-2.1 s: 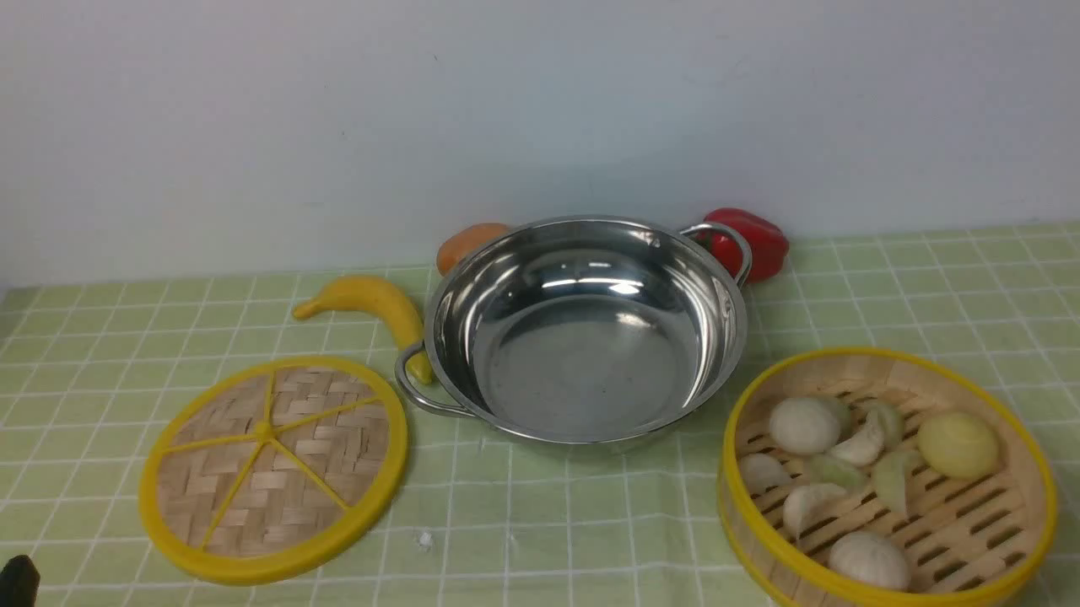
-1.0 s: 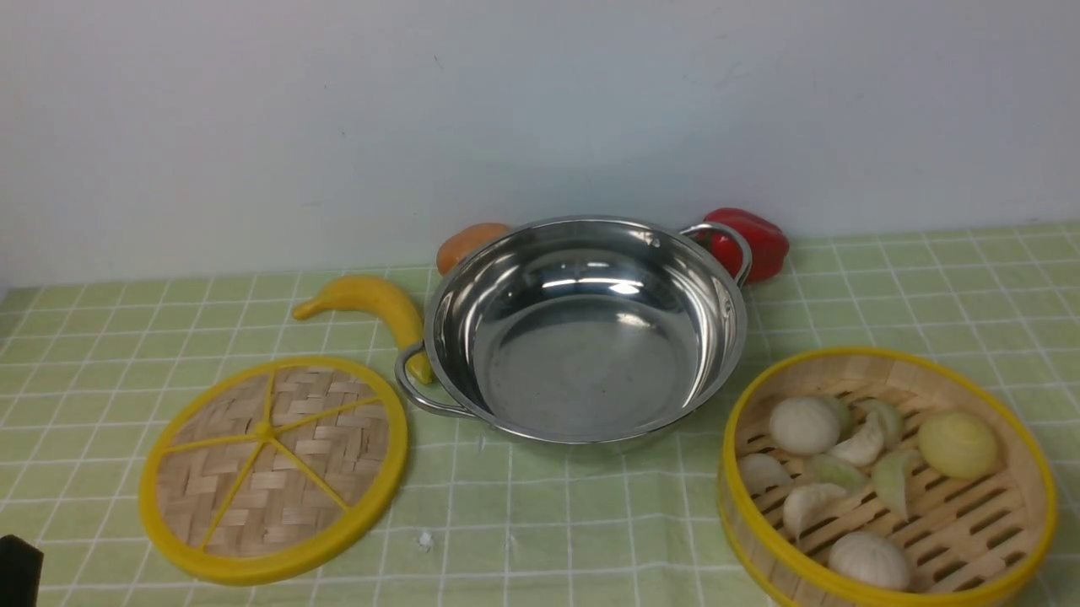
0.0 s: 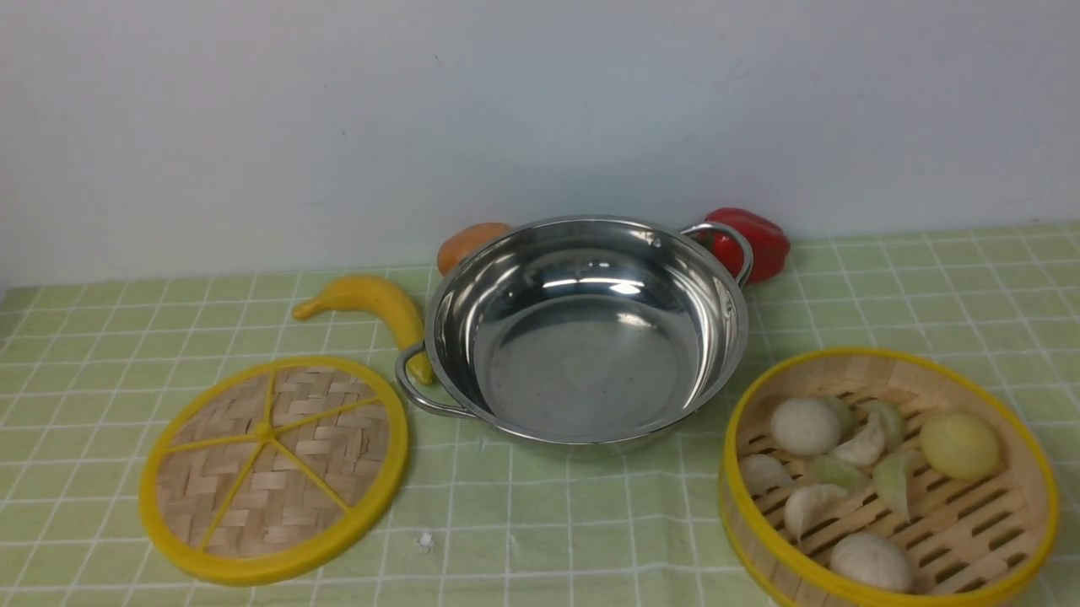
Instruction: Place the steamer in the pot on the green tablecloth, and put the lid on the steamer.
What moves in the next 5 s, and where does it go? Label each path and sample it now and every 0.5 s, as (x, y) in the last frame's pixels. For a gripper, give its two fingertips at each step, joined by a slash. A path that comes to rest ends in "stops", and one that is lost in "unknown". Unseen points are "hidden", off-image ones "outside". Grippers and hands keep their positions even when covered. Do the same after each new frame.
bamboo steamer with dumplings: (888, 482) (888, 482) (888, 482) (888, 482) (888, 482) (989, 462) (829, 261) (596, 275) (577, 317) (578, 324) (575, 325)
robot's left gripper: outside outside (128, 532)/(174, 517) (144, 547)/(188, 537) (144, 546)/(188, 537) (144, 546)/(188, 538) (145, 541)/(189, 534) (146, 541)/(189, 534) (146, 541)/(189, 534) (149, 500)/(192, 492) (140, 379)/(182, 369)
robot's right gripper: outside outside outside (1054, 479)/outside (1027, 494)/(1058, 498) outside (968, 208)/(982, 209) (693, 218)/(704, 218) (682, 278)/(692, 277) (674, 289)/(688, 288) (653, 213)/(718, 207)

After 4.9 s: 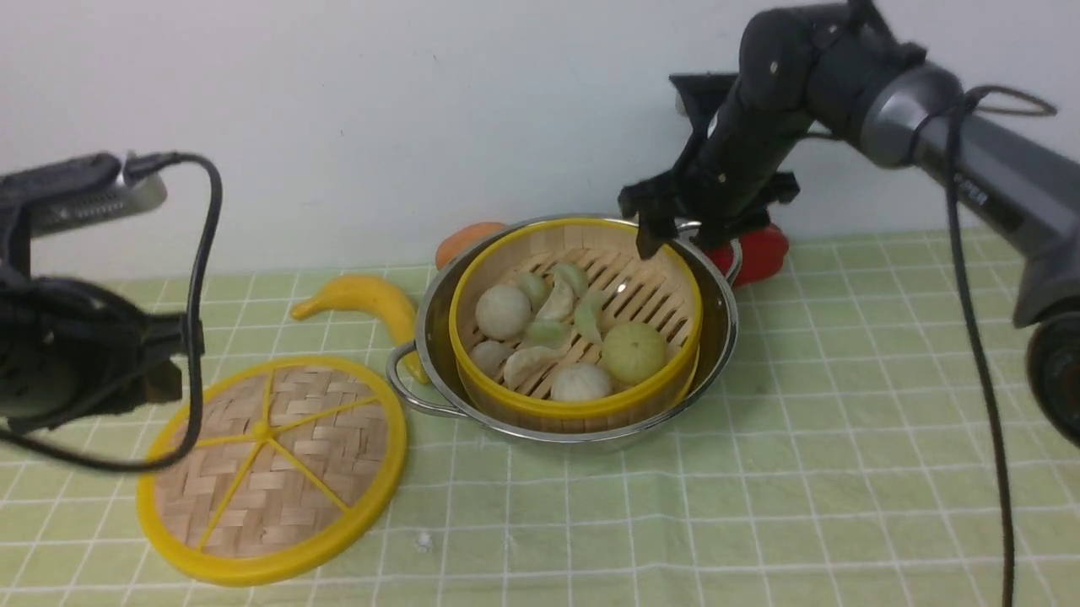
yellow-rimmed woven lid: (273, 469) (273, 469) (271, 470) (197, 373) (348, 146) (566, 308) (573, 310) (571, 308) (569, 303) stops
robot's left gripper: (132, 392)/(175, 382) (214, 390)/(249, 382) (244, 440)/(276, 434) (209, 384)/(227, 382) (388, 87)/(408, 91) (559, 268)/(575, 275) (574, 268)/(589, 275) (567, 266)/(583, 272) stops
robot's right gripper: (643, 248)/(701, 245) (807, 72)/(893, 61) outside outside outside outside outside outside outside stops

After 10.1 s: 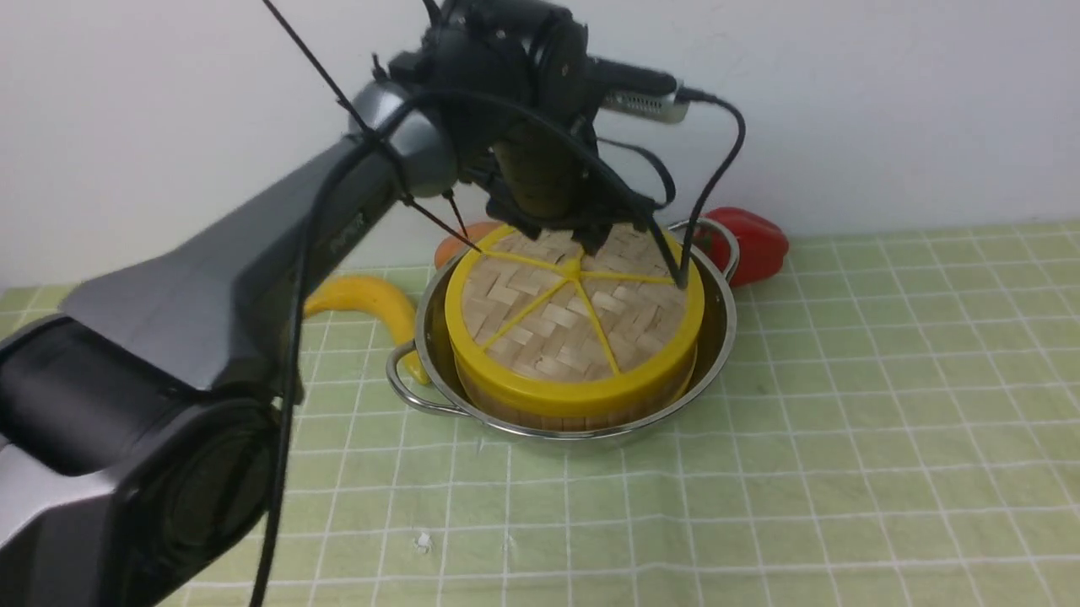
robot's left gripper: (549, 234)/(599, 248) (486, 71)/(538, 83) outside (202, 290)/(202, 290) (87, 472)/(87, 473) (12, 389)/(16, 390) outside outside outside stops

